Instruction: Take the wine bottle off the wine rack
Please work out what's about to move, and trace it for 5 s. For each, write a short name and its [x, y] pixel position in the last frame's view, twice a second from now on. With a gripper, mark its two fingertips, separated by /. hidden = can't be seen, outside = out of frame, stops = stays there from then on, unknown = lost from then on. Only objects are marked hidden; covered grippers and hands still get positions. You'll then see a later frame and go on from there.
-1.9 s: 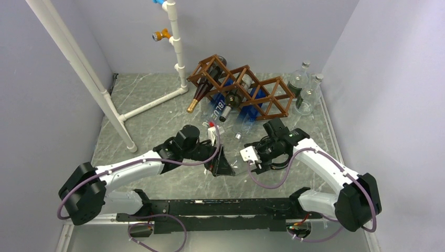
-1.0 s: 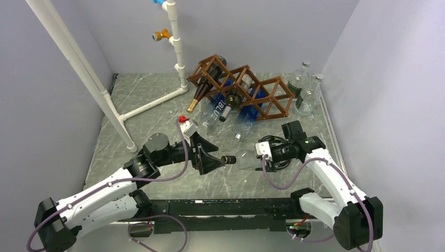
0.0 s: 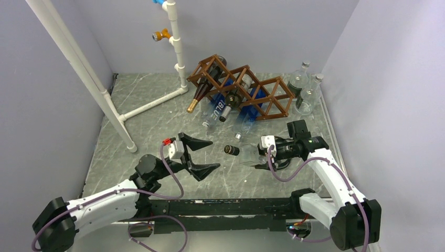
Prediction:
clear square glass bottle with dark cap: [249, 155] [249, 154] [250, 153] [250, 153] [247, 154] [242, 156] [238, 158] [228, 160] [221, 162] [223, 162] [225, 163]
robot's left gripper: [212, 142]/[220, 163] [219, 142]/[227, 164] [229, 138]/[238, 161] [236, 137]/[244, 157] [239, 139]/[245, 154] [242, 145]/[244, 150] [240, 145]/[242, 151] [229, 139]/[232, 145] [225, 139]/[228, 145] [228, 140]/[231, 146] [230, 140]/[233, 145]

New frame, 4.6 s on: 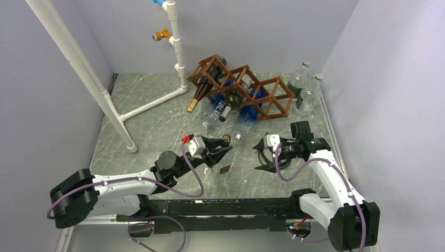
robot's left gripper: [228, 140]/[232, 145] [230, 140]/[234, 145] [231, 141]/[234, 147] [226, 138]/[234, 153] [222, 138]/[231, 158] [216, 130]/[227, 149] [196, 118]/[211, 132] [187, 120]/[202, 135] stops
robot's right gripper: [255, 168]/[253, 149] [255, 168]/[253, 149] [255, 168]/[253, 148] [255, 168]/[253, 148] [255, 168]/[253, 148] [253, 163]/[249, 141] [241, 156]/[234, 132] [230, 161]/[218, 139] [225, 164]/[216, 150] [223, 161]/[219, 154] [227, 160]/[223, 154]

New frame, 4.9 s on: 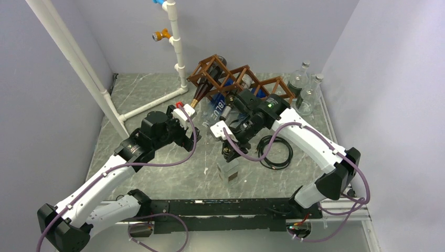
clear square glass bottle with dark cap: [229, 168] [238, 153] [253, 145] [267, 137] [281, 129] [288, 129] [300, 124] [311, 118] [318, 113] stops
robot's right gripper: [227, 161]/[223, 155] [241, 143]/[238, 136] [261, 135]/[261, 127] [276, 122]/[278, 116] [285, 117]/[289, 112] [292, 116]/[296, 112] [303, 113]/[308, 110] [317, 108]/[323, 106] [323, 98]/[329, 96] [324, 98]/[330, 96] [322, 93]/[338, 87]

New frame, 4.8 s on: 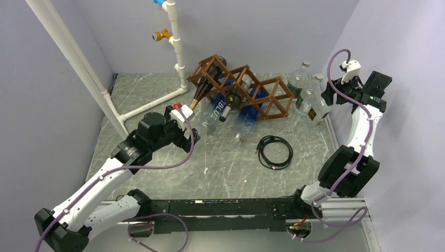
robot's left gripper: [184, 122]/[200, 137] [184, 122]/[200, 137] [184, 121]/[199, 137] [183, 121]/[199, 136] [186, 116]/[201, 124] [185, 104]/[201, 108] [181, 101]/[196, 104] [179, 95]/[194, 97] [179, 93]/[193, 95] [179, 92]/[193, 97] [184, 92]/[198, 98]
robot's right gripper: [322, 94]/[337, 89] [322, 89]/[342, 81] [313, 94]/[334, 84] [295, 116]/[311, 104] [285, 131]/[298, 119] [283, 131]/[296, 118] stops

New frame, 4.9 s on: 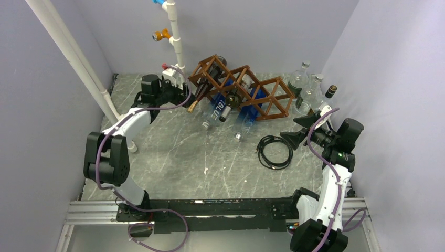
dark wine bottle with gold foil: [207, 81] [207, 81] [207, 81] [207, 81] [207, 82] [207, 82] [204, 87] [201, 91] [199, 94] [197, 98] [196, 101]
robot's left gripper: [183, 92]/[197, 98] [191, 93]/[203, 99] [194, 95]/[204, 99] [199, 96]/[207, 99] [200, 97]/[206, 99] [200, 97]/[206, 99] [197, 101]/[202, 103] [194, 105]/[200, 107] [191, 110]/[197, 112] [190, 113]/[196, 115] [189, 115]/[195, 117]
robot's right gripper: [281, 132]/[294, 119] [281, 132]/[294, 119] [281, 132]/[294, 119] [281, 132]/[294, 119] [281, 132]/[294, 119] [281, 132]/[294, 119] [281, 132]/[294, 119] [281, 133]/[293, 119] [273, 136]/[283, 121] [243, 114]/[249, 98] [197, 100]/[210, 93]

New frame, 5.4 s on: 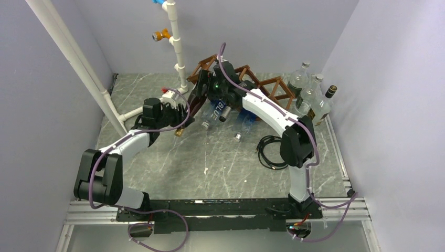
dark wine bottle with gold foil: [195, 103] [195, 104] [194, 106] [192, 110] [190, 116] [188, 120] [186, 124] [185, 131] [184, 135] [184, 139] [186, 144]
robot's left gripper: [188, 117]/[194, 119] [188, 118]/[194, 119] [187, 120]/[194, 121] [185, 123]/[192, 124] [183, 127]/[189, 129] [181, 131]/[188, 132] [178, 135]/[186, 135] [176, 140]/[183, 141] [175, 147]/[182, 147] [171, 150]/[179, 151] [173, 156]/[180, 156]
robot's right gripper: [192, 93]/[210, 96] [190, 93]/[207, 99] [189, 96]/[206, 102] [189, 99]/[204, 104] [185, 104]/[200, 109] [184, 108]/[199, 113] [181, 112]/[197, 117] [179, 117]/[196, 120] [174, 115]/[192, 116] [173, 115]/[185, 101] [204, 155]/[196, 133]

